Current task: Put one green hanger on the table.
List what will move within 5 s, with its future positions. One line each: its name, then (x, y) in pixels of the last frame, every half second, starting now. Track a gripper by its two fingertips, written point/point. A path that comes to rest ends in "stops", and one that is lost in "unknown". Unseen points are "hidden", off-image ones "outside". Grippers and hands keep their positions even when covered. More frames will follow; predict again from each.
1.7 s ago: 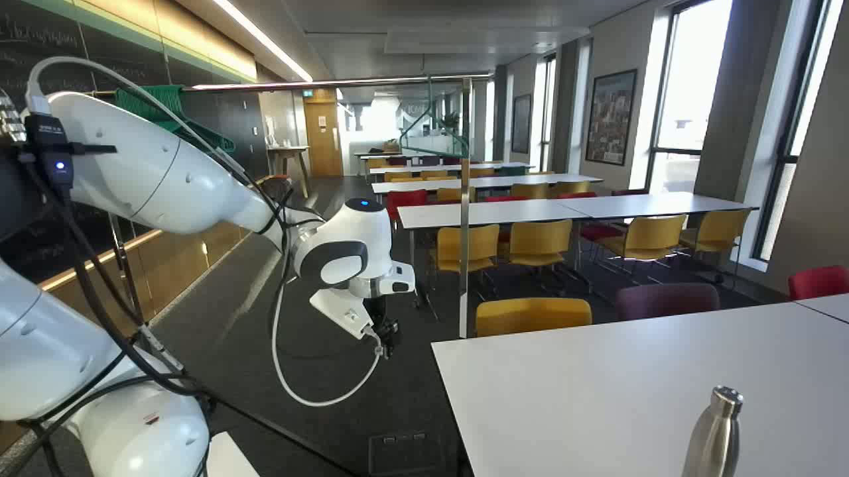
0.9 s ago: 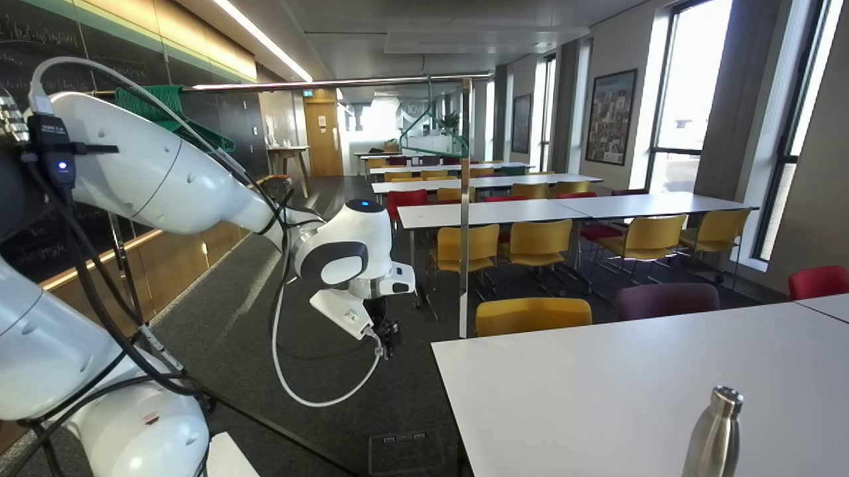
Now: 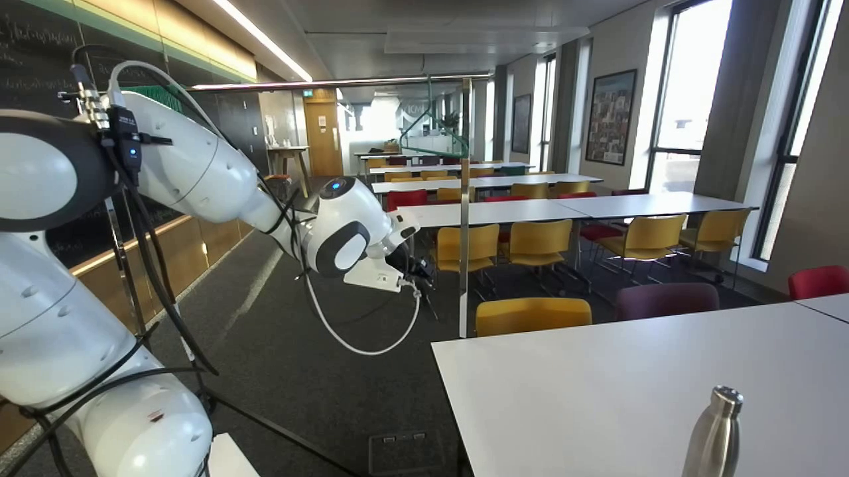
gripper: (431, 281)/(402, 277) (431, 248)/(403, 249) (435, 255)/(407, 255) (443, 240)/(416, 240) (443, 208)/(419, 200) (426, 184)/(406, 167) (407, 170)/(390, 150) (409, 171)/(392, 151) (417, 154)/(402, 131) (443, 153)/(430, 128) (414, 160)/(401, 137)

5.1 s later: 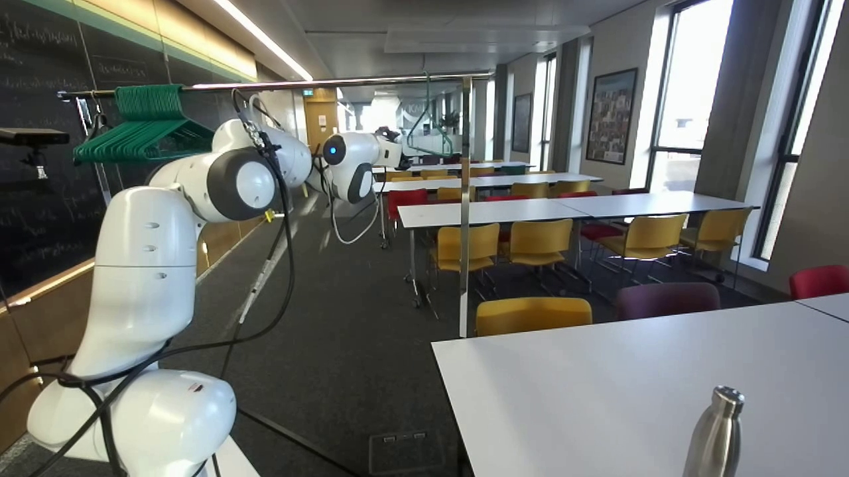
gripper: (412, 159)/(399, 136) (409, 158)/(396, 135) (422, 156)/(410, 133) (458, 162)/(446, 137) (459, 163)/(446, 139) (458, 166)/(445, 142) (452, 162)/(438, 140) (443, 160)/(429, 137) (439, 154)/(432, 141) (439, 162)/(427, 142) (437, 154)/(432, 146)

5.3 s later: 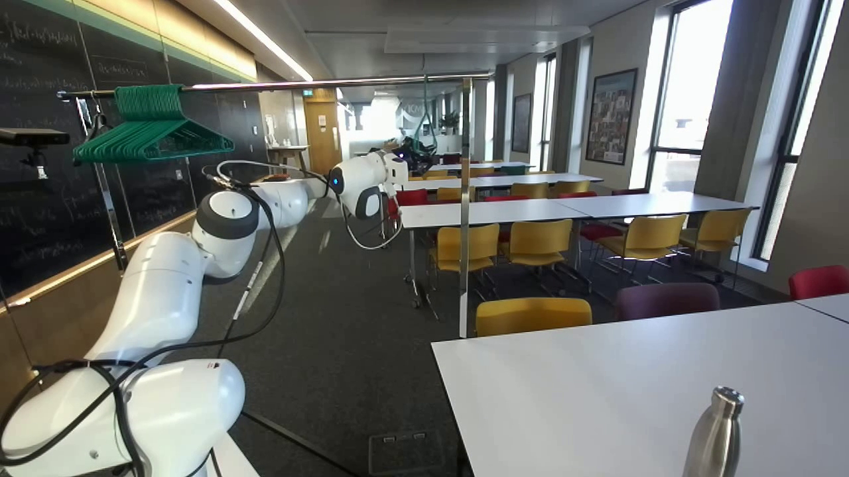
gripper: (436, 149)/(435, 147) (437, 152)/(433, 146) (435, 168)/(427, 147) (425, 169)/(418, 143) (432, 161)/(426, 133) (432, 159)/(428, 130) (418, 159)/(415, 135) (417, 157)/(414, 137) (415, 162)/(411, 135) (416, 164)/(412, 137) (448, 154)/(442, 123)

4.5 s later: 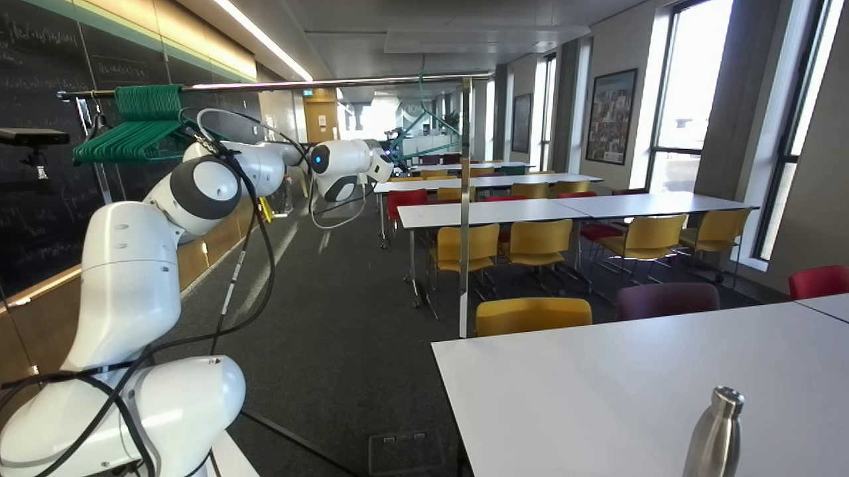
green plastic hanger: (424, 129) (426, 129) (427, 130) (423, 128) (421, 126) (425, 127) (426, 126) (425, 123) (422, 118) (423, 103) (431, 102)
gripper: (416, 164)/(412, 137) (446, 155)/(440, 124) (440, 161)/(432, 132) (412, 155)/(406, 128) (419, 156)/(413, 128) (423, 158)/(418, 130) (427, 154)/(424, 139) (427, 148)/(426, 145) (426, 147)/(425, 144) (427, 127)/(427, 124) (447, 124)/(446, 121)

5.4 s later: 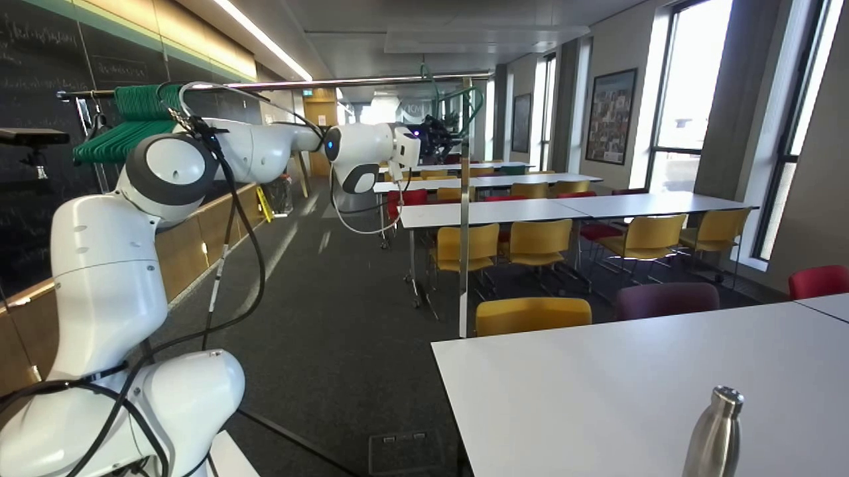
green plastic hanger: (442, 113) (455, 134) (475, 184) (486, 210) (495, 249) (505, 289) (515, 306) (521, 311) (526, 317) (529, 323) (531, 330)
gripper: (461, 139)/(460, 136) (472, 161)/(472, 158) (474, 213)/(474, 209) (478, 232)/(478, 229) (494, 290)/(495, 287) (492, 310)/(493, 307) (501, 336)/(503, 333) (506, 322)/(507, 319) (513, 336)/(515, 334) (522, 347)/(524, 344) (521, 347)/(523, 345)

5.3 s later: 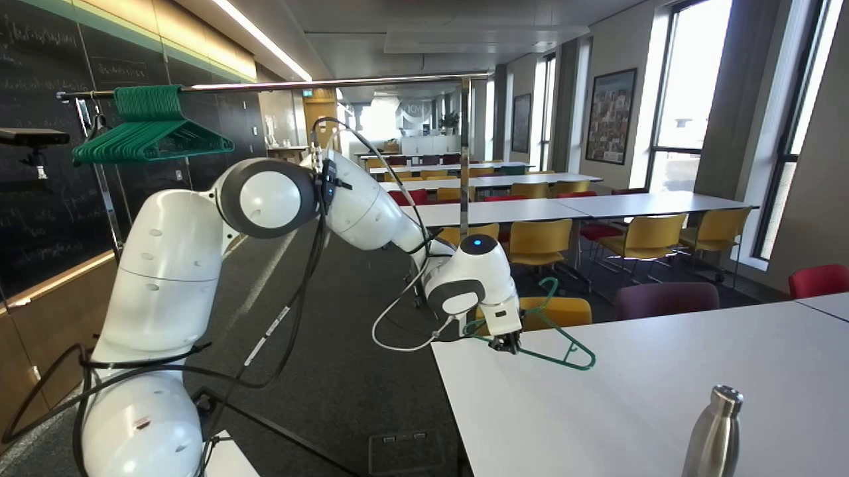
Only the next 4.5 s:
green plastic hanger: (533, 334) (524, 356) (520, 390) (527, 411) (533, 417) (538, 422) (540, 434) stops
gripper: (516, 352)/(517, 349) (504, 372)/(506, 369) (496, 406)/(499, 404) (499, 416)/(503, 414) (504, 419)/(508, 418) (509, 423)/(512, 422) (508, 433)/(512, 433) (499, 431)/(522, 427) (502, 388)/(531, 369) (456, 332)/(476, 308)

